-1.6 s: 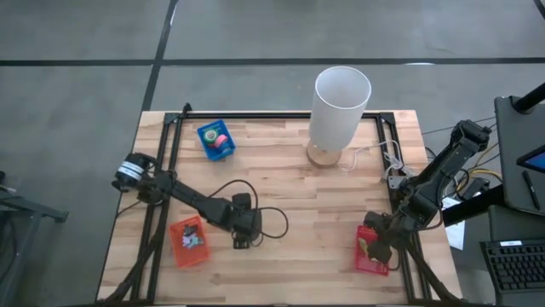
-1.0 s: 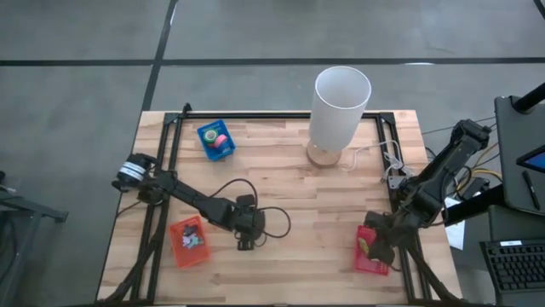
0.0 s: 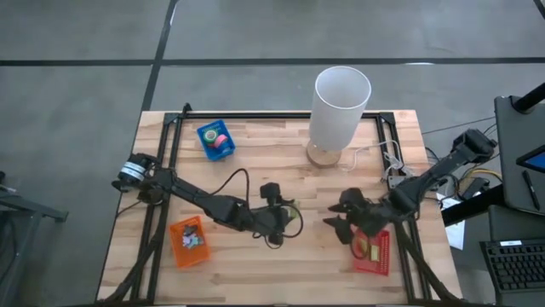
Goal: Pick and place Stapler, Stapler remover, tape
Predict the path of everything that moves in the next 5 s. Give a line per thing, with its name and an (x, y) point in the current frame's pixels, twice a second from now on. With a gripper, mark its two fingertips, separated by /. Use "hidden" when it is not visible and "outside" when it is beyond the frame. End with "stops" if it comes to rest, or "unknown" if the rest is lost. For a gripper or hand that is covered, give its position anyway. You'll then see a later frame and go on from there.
green staple remover: (293, 209) (295, 205) (296, 201) (301, 203) (327, 220) (363, 240) (366, 253) (365, 259) stops
robot's left gripper: (293, 201)/(294, 215) (294, 196)/(296, 209) (294, 194)/(296, 207) (294, 195)/(296, 209) (284, 194)/(286, 207) (271, 193)/(274, 206) (266, 202)/(266, 203) (244, 195)/(244, 195) (223, 191)/(223, 191) (220, 184)/(220, 184) (217, 178)/(217, 178)
robot's right gripper: (327, 220)/(332, 211) (309, 207)/(313, 198) (297, 205)/(300, 196) (298, 202)/(298, 200) (323, 219)/(323, 217) (370, 244)/(371, 242) (368, 246)/(371, 240) (356, 232)/(358, 223) (352, 206)/(352, 206) (367, 200)/(367, 200) (361, 202)/(361, 202)

